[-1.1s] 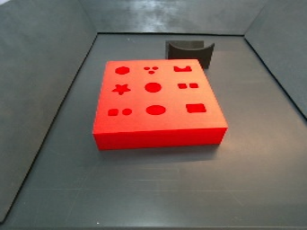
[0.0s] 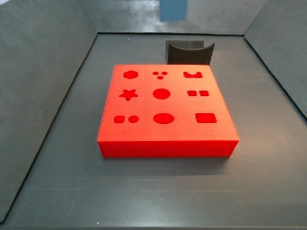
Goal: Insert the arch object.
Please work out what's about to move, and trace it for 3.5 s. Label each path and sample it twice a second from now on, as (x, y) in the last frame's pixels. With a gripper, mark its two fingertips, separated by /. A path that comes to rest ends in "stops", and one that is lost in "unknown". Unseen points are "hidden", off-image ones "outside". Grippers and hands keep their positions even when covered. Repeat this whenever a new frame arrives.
blue arch peg: (173, 9) (185, 13) (195, 22) (205, 33) (207, 45) (204, 50) (200, 53) (196, 56)
gripper: outside outside (205, 4)/(184, 5) (215, 24)/(195, 25) (220, 38)/(202, 40) (208, 42)/(190, 43) (210, 46)/(192, 47) (203, 49)/(186, 50)

